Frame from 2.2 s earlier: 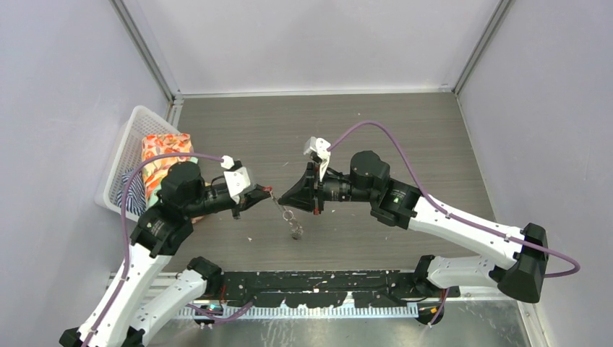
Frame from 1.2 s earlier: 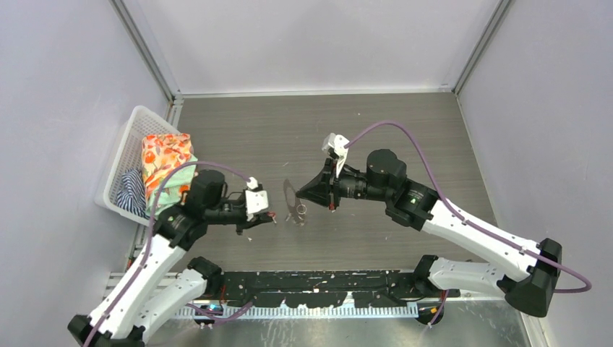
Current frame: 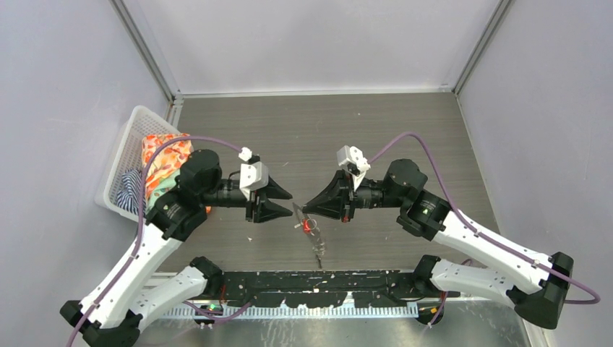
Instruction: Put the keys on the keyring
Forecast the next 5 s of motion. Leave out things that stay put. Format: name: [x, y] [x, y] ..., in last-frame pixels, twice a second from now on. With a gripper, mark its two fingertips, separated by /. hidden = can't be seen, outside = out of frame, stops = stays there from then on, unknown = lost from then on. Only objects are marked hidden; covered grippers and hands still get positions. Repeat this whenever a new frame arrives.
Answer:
metal keyring plate with rings: [309, 233] [305, 226] [301, 228] [295, 227] [295, 227] [298, 227] [297, 227] [295, 225] [292, 227] stops
robot's left gripper: [291, 198]/[292, 212] [292, 205]/[292, 215] [291, 207]/[291, 211] [288, 209]/[288, 211] stops
robot's right gripper: [303, 207]/[303, 207] [294, 205]/[294, 205] [292, 207]/[292, 207] [290, 210]/[290, 210] [286, 208]/[286, 208] [283, 208]/[283, 208] [282, 209]/[282, 209] [282, 210]/[282, 210] [283, 214]/[283, 208] [287, 210]/[287, 209] [289, 209]/[289, 209]

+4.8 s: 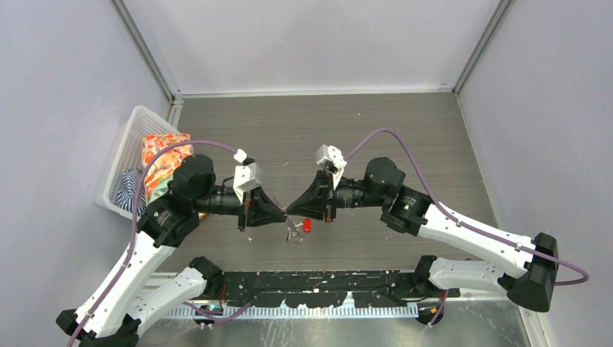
robot's left gripper: [286, 217]/[286, 219] [287, 206]/[288, 219] [283, 189]/[286, 205] [286, 196]/[286, 203] [287, 199]/[287, 204] [285, 197]/[285, 198] [283, 214]/[283, 214] [282, 216]/[282, 216] [282, 216]/[282, 217] [282, 216]/[282, 217] [281, 213]/[280, 222]
robot's right gripper: [287, 209]/[287, 209] [291, 205]/[291, 205] [298, 203]/[298, 203] [294, 201]/[294, 201] [292, 197]/[292, 197] [289, 199]/[289, 196] [297, 201]/[294, 182] [291, 216]/[288, 207] [286, 218]/[285, 212] [284, 213]/[284, 213] [289, 211]/[289, 211]

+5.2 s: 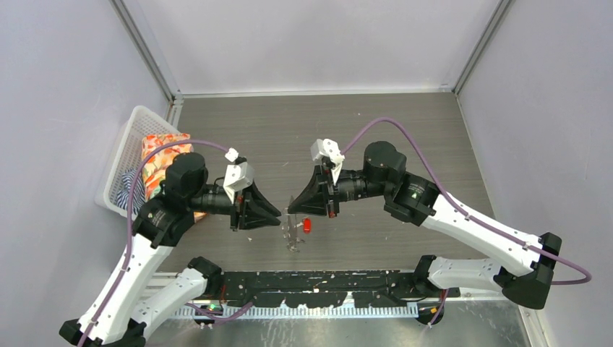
metal keyring plate with rings: [292, 224] [286, 228] [289, 221] [284, 224] [273, 227] [266, 227] [265, 231] [265, 236] [263, 236] [260, 235] [258, 231]
robot's left gripper: [280, 215]/[280, 221] [284, 207]/[283, 215] [283, 209]/[283, 210] [276, 211]/[276, 212] [264, 214]/[264, 215] [263, 219]/[263, 220] [258, 224]/[258, 224] [258, 226]/[258, 226] [262, 222]/[262, 223] [256, 221]/[256, 222] [253, 222]/[253, 223]
robot's right gripper: [288, 209]/[288, 209] [285, 207]/[285, 207] [285, 206]/[285, 206] [292, 206]/[292, 191] [301, 196]/[321, 178] [310, 201]/[334, 189] [300, 210]/[324, 196] [296, 220]/[319, 207] [275, 212]/[287, 182] [298, 208]/[320, 193] [301, 223]/[317, 216]

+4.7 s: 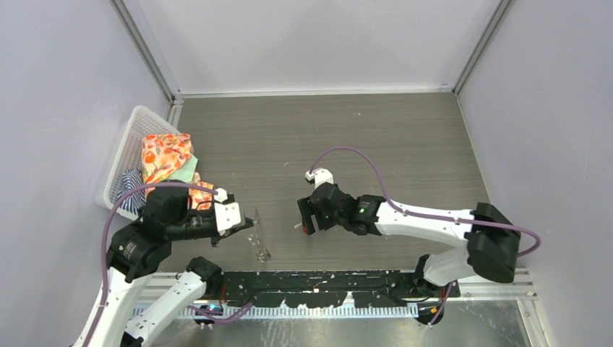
key with red tag: [305, 225] [305, 225] [305, 225] [305, 225] [305, 225] [305, 224] [304, 224] [303, 224] [297, 225] [285, 230] [272, 235]
robot's right gripper: [305, 223]/[326, 213] [301, 222]/[313, 217] [305, 220]/[311, 217] [305, 217]/[309, 215] [304, 217]/[310, 214] [305, 215]/[309, 213] [303, 214]/[304, 213] [304, 215]/[305, 215] [300, 216]/[300, 216] [277, 223]/[277, 223] [266, 227]/[266, 227]

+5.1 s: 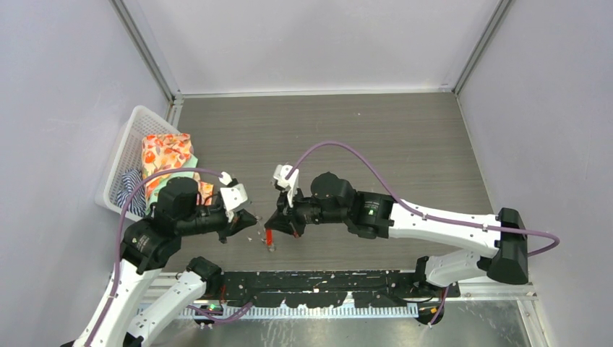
key with red tag: [269, 236] [313, 228] [325, 224] [324, 220] [323, 220] [323, 220] [322, 221] [320, 221] [318, 219] [301, 212] [283, 216]
robot's right gripper: [267, 224]/[267, 224] [327, 218]/[328, 217] [313, 216]/[317, 213] [310, 213]/[320, 208] [314, 211]/[322, 208] [313, 213]/[319, 211] [315, 214]/[317, 213] [316, 214]/[316, 213] [318, 210]/[318, 210] [294, 207]/[294, 207] [277, 216]/[277, 216]

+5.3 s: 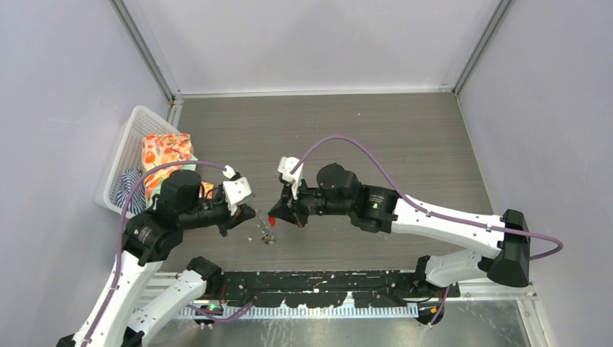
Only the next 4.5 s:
metal keyring plate with rings: [263, 227] [261, 227] [259, 224] [258, 221] [257, 222] [258, 221] [262, 220] [270, 223] stops
key with red tag: [271, 220] [261, 218] [257, 219] [260, 216] [262, 214] [262, 212] [264, 210] [272, 215] [277, 219] [279, 219]
robot's left gripper: [255, 212]/[256, 213] [255, 211]/[256, 212] [254, 211]/[255, 211] [253, 210]/[254, 211] [252, 211]/[252, 212] [252, 208]/[252, 209] [256, 208]/[257, 209] [265, 210]/[265, 211] [269, 206]/[269, 207] [271, 208]/[271, 208]
robot's right gripper: [270, 212]/[270, 212] [260, 210]/[260, 210] [258, 208]/[258, 208] [259, 206]/[259, 206] [262, 206]/[262, 206] [262, 203]/[262, 203] [265, 205]/[266, 204] [283, 209]/[288, 192] [277, 209]/[278, 191] [276, 212]/[275, 192]

